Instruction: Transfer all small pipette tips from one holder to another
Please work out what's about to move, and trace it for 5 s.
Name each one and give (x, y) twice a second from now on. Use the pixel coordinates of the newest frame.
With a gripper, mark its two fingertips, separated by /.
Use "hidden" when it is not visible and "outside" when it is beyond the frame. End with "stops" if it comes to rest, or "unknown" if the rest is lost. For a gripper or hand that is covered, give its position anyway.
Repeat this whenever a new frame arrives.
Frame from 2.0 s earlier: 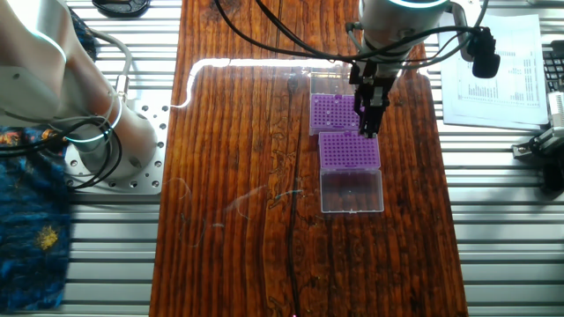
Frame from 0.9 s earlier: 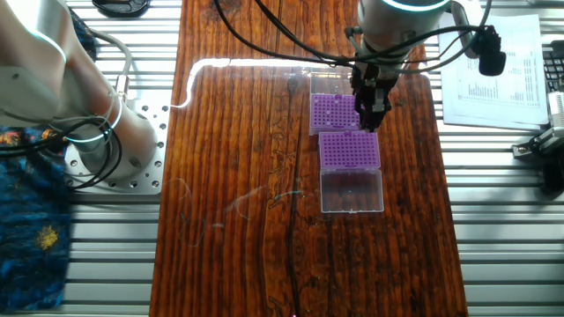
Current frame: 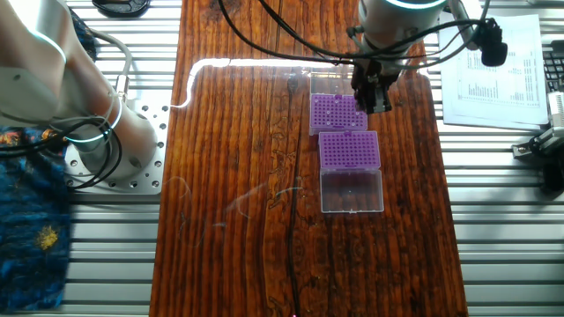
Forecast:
gripper: (360, 107)/(360, 107) (362, 113)/(362, 113) (369, 112)/(369, 112) (371, 112)/(371, 112) (369, 111)/(369, 111) (367, 109)/(369, 112) (366, 108)/(369, 115) (362, 109)/(366, 117) (361, 111)/(364, 118) stops

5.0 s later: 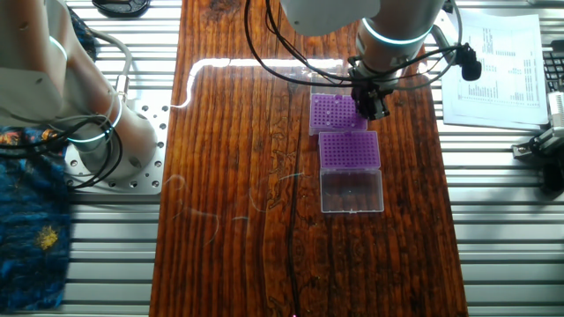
small clear pipette tip: (358, 113) (358, 113) (358, 113) (358, 113) (358, 113) (358, 113) (358, 113) (359, 111) (362, 109) (369, 116) (373, 132)
gripper: (361, 114)/(361, 115) (360, 111)/(363, 118) (361, 113)/(362, 116) (359, 112)/(362, 118) (358, 112)/(361, 119) (359, 114)/(360, 117) (360, 115)/(360, 116) (361, 112)/(362, 113) (364, 106)/(364, 107) (374, 116)/(375, 117) (376, 133)/(377, 134)

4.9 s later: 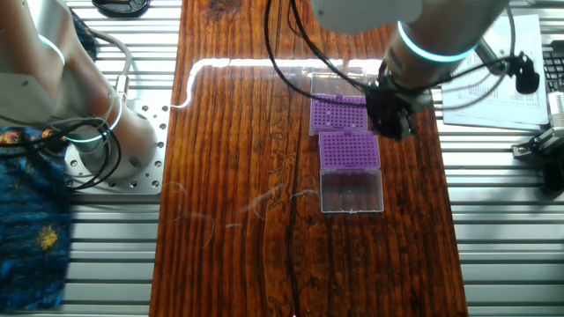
small clear pipette tip: (374, 130) (373, 140) (369, 146) (367, 147) stops
gripper: (376, 130)/(377, 131) (375, 140)/(376, 141) (370, 144)/(371, 145) stops

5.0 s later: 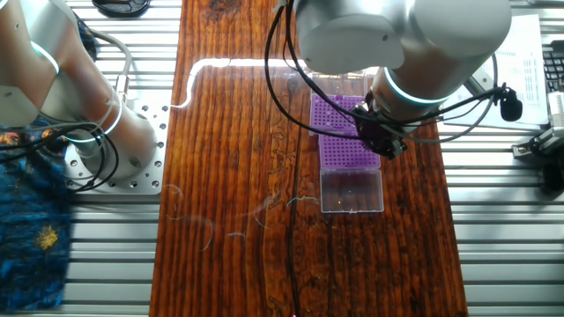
gripper: (367, 146)/(368, 147) (367, 147)/(368, 148) (367, 148)/(368, 149) (365, 147)/(368, 150) (363, 129)/(375, 143) (356, 110)/(362, 117) (339, 108)/(345, 114) (334, 109)/(339, 116) stops

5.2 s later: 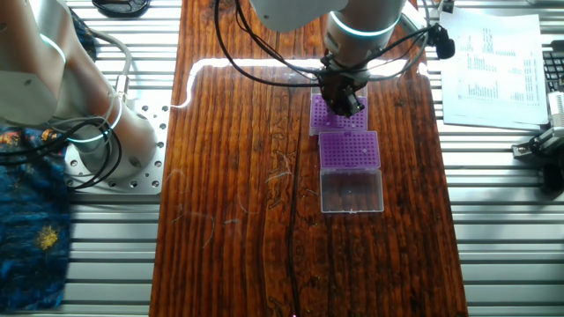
small clear pipette tip: (329, 112) (329, 112) (329, 112) (329, 112) (329, 112) (329, 112) (329, 112) (329, 112) (330, 108) (338, 107) (347, 112)
gripper: (332, 113)/(334, 115) (331, 113)/(333, 115) (329, 111)/(334, 117) (328, 111)/(333, 117) (328, 111)/(333, 118) (329, 113)/(331, 115) (330, 114)/(331, 115) (330, 113)/(331, 114) (332, 110)/(333, 111) (341, 105)/(341, 106) (349, 115)/(350, 115)

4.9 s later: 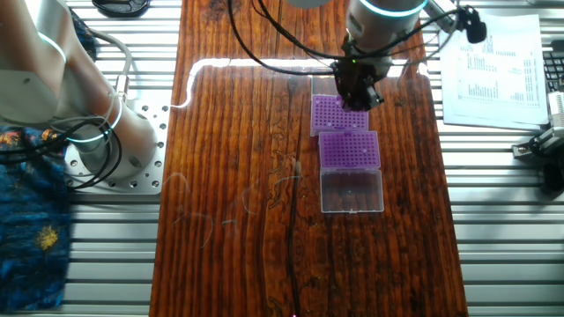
small clear pipette tip: (346, 108) (348, 127) (348, 144) stops
gripper: (349, 113)/(350, 114) (351, 134)/(351, 134) (351, 144)/(352, 145) (350, 146)/(351, 146) stops

